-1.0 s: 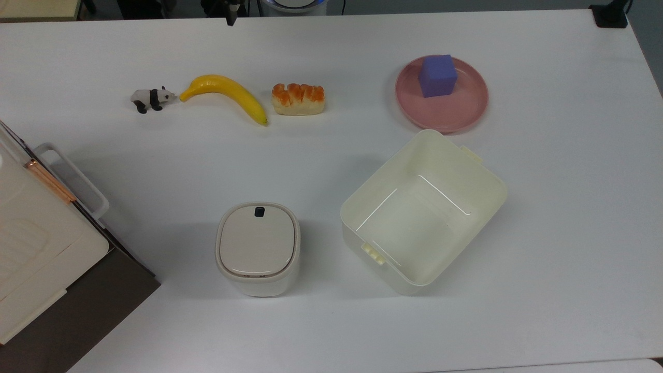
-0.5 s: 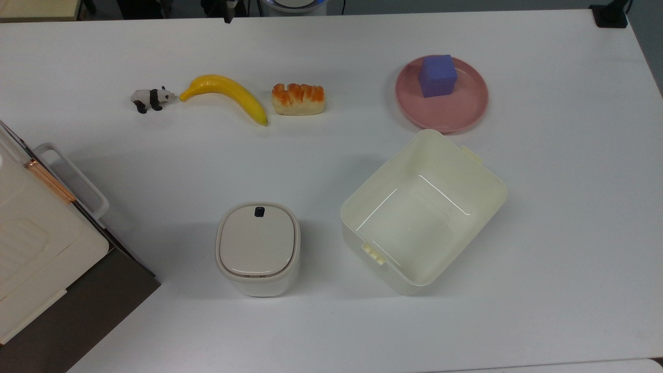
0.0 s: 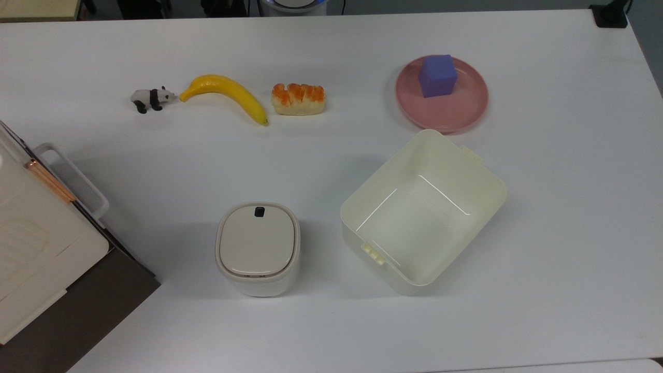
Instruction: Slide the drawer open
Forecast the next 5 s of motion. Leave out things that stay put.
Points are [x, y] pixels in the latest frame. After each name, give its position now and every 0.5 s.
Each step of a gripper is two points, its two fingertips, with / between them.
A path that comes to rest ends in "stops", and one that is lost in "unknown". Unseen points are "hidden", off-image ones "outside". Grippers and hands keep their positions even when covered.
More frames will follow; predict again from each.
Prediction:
gripper: outside/[224, 5] outside/[223, 5] outside/[213, 7] outside/[209, 6] [139, 3]/outside [119, 8]/outside [105, 69]/[160, 53] [87, 105]/[141, 90] [68, 122]/[122, 109] [50, 152]/[106, 139] [51, 157]/[106, 144]

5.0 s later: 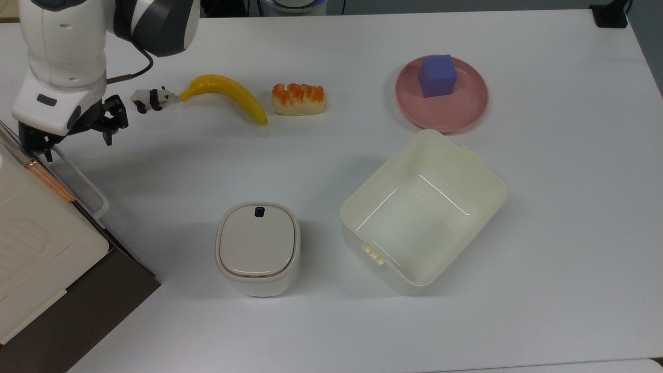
wooden drawer with white handle: [21, 222] [21, 222] [29, 215] [46, 203] [61, 193] [69, 187] stops
gripper: [51, 157]/[106, 144] [58, 161]/[111, 147] [78, 170]/[130, 155] [108, 161]/[158, 144] [122, 154]/[170, 135] [134, 148]/[180, 128] [123, 112]/[177, 97] [131, 28]/[190, 30] [164, 7]/[220, 16] [171, 5]/[228, 14] [169, 4]/[225, 14]

